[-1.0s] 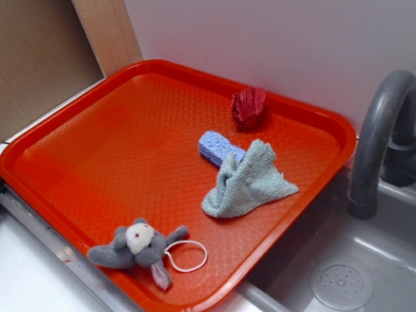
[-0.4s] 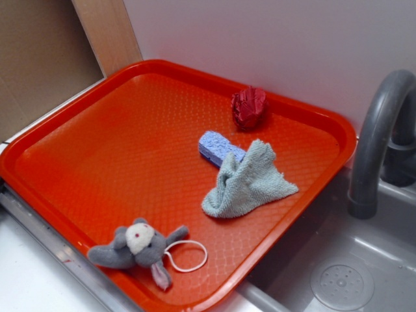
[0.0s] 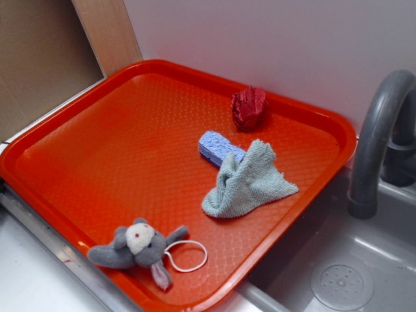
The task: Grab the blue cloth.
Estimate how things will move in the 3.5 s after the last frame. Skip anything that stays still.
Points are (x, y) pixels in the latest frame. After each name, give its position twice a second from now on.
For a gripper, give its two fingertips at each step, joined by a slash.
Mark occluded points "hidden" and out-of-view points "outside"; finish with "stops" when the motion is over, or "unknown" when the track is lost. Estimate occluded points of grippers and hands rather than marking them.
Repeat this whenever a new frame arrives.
light blue cloth: (248, 183) (248, 183) (248, 183) (249, 184) (246, 180) (223, 150) (148, 47) (73, 9)
blue sponge: (225, 154) (225, 154) (225, 154) (226, 155) (226, 157) hidden (228, 170) (228, 170)
robot's right gripper: outside (75, 71)/(90, 83) (155, 126)/(182, 140) (219, 170)/(249, 195) (231, 198)/(257, 225) (213, 159)/(224, 170) (141, 57)/(147, 62) outside

